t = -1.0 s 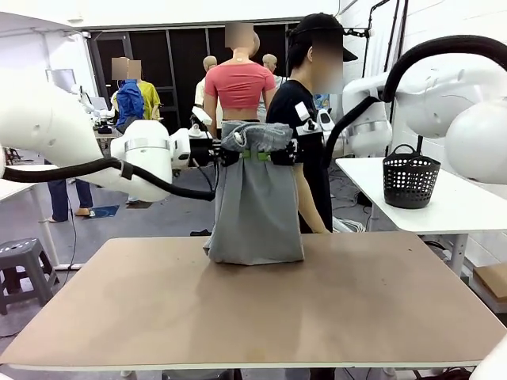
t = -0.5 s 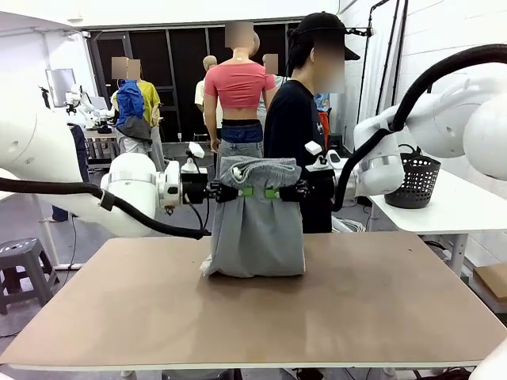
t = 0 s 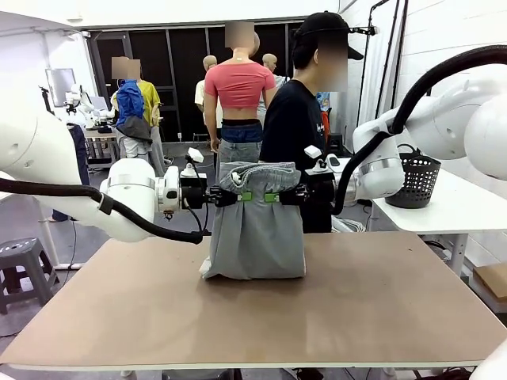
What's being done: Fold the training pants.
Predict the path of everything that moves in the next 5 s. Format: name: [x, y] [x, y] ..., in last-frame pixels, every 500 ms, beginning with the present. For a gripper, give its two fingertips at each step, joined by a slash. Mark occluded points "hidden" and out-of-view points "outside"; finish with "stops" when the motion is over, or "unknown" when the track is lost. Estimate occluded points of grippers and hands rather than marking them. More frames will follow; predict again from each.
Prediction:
gray training pants: [256, 223] [256, 227] [256, 249] [257, 265] stops
robot's left gripper: [252, 195]/[251, 194] [252, 203]/[251, 202] [251, 236]/[251, 236] [251, 258]/[251, 258] [250, 256]/[250, 256] [253, 243]/[253, 244] [253, 241]/[253, 241] [253, 240]/[252, 241] [254, 239]/[254, 240] [257, 244]/[257, 245] [258, 247]/[257, 248]
robot's right gripper: [263, 197]/[264, 198] [264, 205]/[264, 206] [266, 239]/[267, 239] [265, 259]/[266, 259] [265, 256]/[265, 256] [266, 242]/[266, 242] [264, 240]/[264, 240] [264, 239]/[264, 239] [265, 236]/[264, 236] [267, 242]/[267, 241] [268, 244]/[268, 243]

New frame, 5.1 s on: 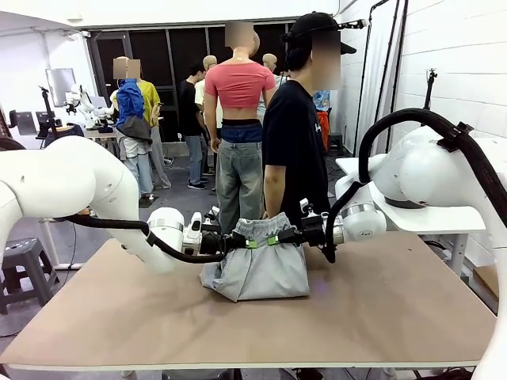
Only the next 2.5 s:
robot's left gripper: [258, 247]/[257, 248] [257, 244]/[256, 245] [256, 247]/[255, 249] [247, 247]/[242, 254] [226, 232]/[217, 245] [207, 216]/[196, 228]
robot's right gripper: [268, 244]/[267, 243] [267, 242]/[266, 241] [266, 245]/[265, 243] [279, 245]/[274, 238] [298, 243]/[288, 233] [321, 229]/[308, 222]

